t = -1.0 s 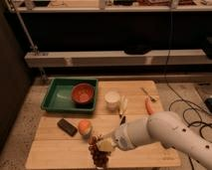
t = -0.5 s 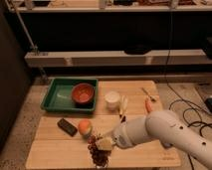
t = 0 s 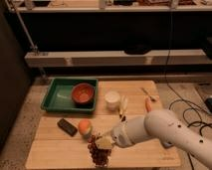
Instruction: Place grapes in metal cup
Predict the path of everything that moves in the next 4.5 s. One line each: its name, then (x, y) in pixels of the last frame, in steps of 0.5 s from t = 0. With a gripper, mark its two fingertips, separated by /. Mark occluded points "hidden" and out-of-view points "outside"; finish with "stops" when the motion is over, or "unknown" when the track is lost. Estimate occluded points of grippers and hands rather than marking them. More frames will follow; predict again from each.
bunch of red grapes: (99, 150) (99, 149) (99, 150) (100, 151) (100, 152) (101, 153) (101, 154) (100, 154) (98, 154) (97, 154)
robot's right gripper: (100, 142)/(99, 143) (100, 141)/(99, 142) (101, 141)/(100, 143) (102, 141)/(101, 142) (102, 142)/(101, 143) (102, 143)/(100, 146) (105, 139)/(96, 153) (107, 137)/(94, 156) stops

